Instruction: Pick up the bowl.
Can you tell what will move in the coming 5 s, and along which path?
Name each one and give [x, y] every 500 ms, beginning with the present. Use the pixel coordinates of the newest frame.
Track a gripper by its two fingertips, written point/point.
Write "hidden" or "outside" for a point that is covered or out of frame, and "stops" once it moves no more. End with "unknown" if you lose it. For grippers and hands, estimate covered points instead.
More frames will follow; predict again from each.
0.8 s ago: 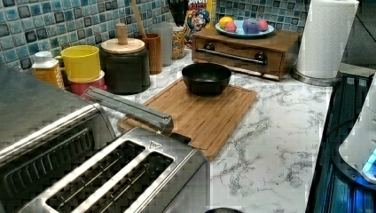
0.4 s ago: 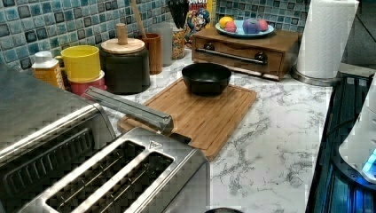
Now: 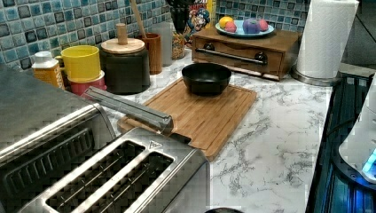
black bowl: [206, 78] [206, 78] [206, 78] [206, 78] [206, 78] [206, 78] [206, 78] [205, 76] [203, 74] [203, 65] [190, 55]
black robot gripper: [177, 34]/[182, 33] [204, 38]/[215, 37] [222, 41]/[236, 41] [224, 44]/[237, 44] [217, 52]/[230, 51] [222, 64]/[234, 62] [224, 71]/[236, 69] [223, 71]/[233, 70] [222, 68]/[227, 68] [223, 58]/[226, 59] [211, 46]/[215, 46]

